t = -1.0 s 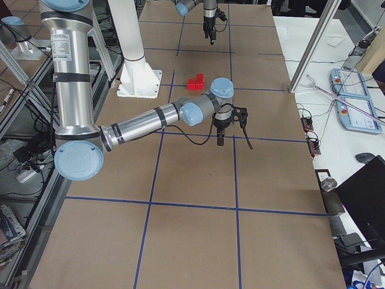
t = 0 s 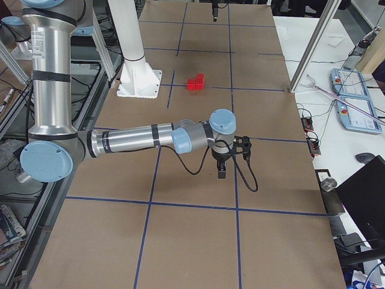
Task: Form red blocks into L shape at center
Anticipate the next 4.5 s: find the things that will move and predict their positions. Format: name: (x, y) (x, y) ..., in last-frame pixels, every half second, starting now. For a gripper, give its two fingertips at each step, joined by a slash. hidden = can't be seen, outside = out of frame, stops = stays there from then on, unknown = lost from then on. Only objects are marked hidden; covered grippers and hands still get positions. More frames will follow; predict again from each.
robot's left gripper: (212, 14)/(213, 20) (210, 3)/(210, 9) outside/(207, 0) outside stops
robot's right gripper: (221, 157)/(221, 176) (220, 167)/(219, 187) (217, 169)/(216, 189) (214, 169)/(213, 190) (212, 171)/(211, 191) (212, 171)/(210, 192) (211, 171)/(210, 191) (206, 169)/(205, 189) stops

